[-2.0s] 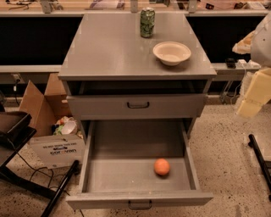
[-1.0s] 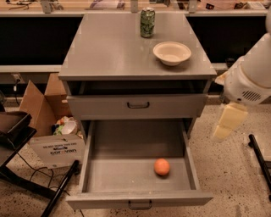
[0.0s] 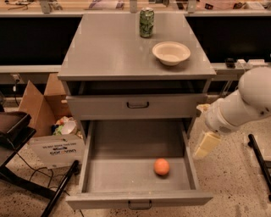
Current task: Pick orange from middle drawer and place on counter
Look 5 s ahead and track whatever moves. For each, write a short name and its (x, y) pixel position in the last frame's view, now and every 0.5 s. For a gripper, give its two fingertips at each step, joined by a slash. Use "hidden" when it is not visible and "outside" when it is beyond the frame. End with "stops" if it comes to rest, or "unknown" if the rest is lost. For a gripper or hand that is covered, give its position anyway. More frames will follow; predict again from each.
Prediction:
orange: (162, 167) (162, 167) (162, 167) (162, 167) (162, 167) (162, 167) (162, 167) (161, 167) (160, 169) (161, 170) (163, 173)
robot gripper with cream fingers: (196, 158)/(197, 107) (190, 163)/(192, 115) (180, 175)/(183, 131) (173, 179)/(176, 139) (169, 180)/(173, 143) (166, 182)/(170, 148) (163, 184)/(166, 154) (160, 178)/(163, 159) (160, 179)/(162, 160) (161, 181)/(163, 162) (163, 185)/(165, 164)

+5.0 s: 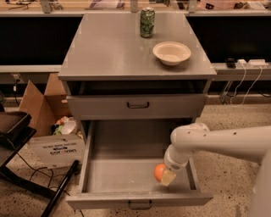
orange: (163, 173) (153, 138) (141, 106) (123, 72) (114, 56) (110, 48) (108, 48) (107, 50) stops
robot gripper with cream fingers: (163, 185)/(165, 164) (155, 151)/(156, 130) (143, 119)/(144, 98) (125, 86)/(127, 64) (115, 70)/(117, 48) (110, 62)/(112, 41) (108, 62)/(111, 41) (106, 63)/(109, 43) stops

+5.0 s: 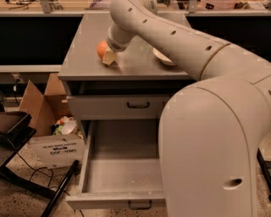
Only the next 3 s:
robot gripper with cream fingers: (106, 64)/(109, 43) (104, 68)/(109, 35) (104, 69)/(109, 33) (104, 67)/(110, 29) (105, 58)/(113, 21) (97, 52)/(107, 21) (103, 75)/(128, 15)

